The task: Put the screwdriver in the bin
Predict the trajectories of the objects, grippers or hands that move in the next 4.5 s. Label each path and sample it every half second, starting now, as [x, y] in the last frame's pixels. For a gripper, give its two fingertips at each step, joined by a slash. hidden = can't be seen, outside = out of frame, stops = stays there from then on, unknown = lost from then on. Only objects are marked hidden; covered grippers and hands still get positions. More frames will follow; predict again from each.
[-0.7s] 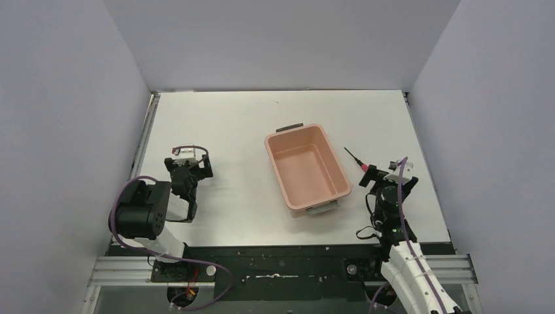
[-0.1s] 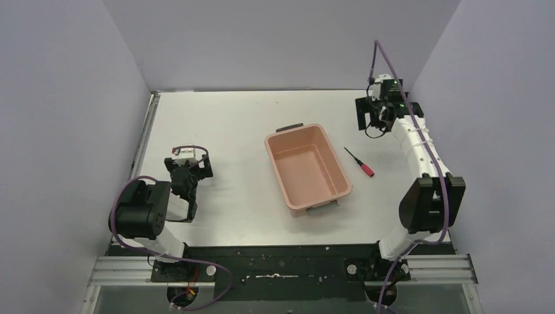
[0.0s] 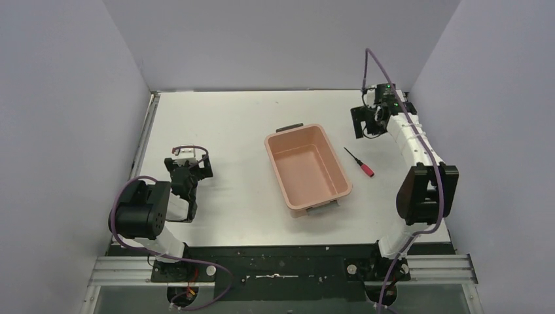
red-handled screwdriver: [360, 162] [366, 151] [372, 139] [334, 136] [299, 163] [303, 181] stops
right gripper: [358, 137]/[385, 134] [364, 138]/[382, 136] [370, 139]/[380, 139] [330, 140]/[339, 140] [296, 168]/[304, 167] [299, 187]/[308, 187] [294, 182]/[313, 181] [306, 151]/[345, 148] [337, 149]/[380, 151] [369, 157]/[411, 166]

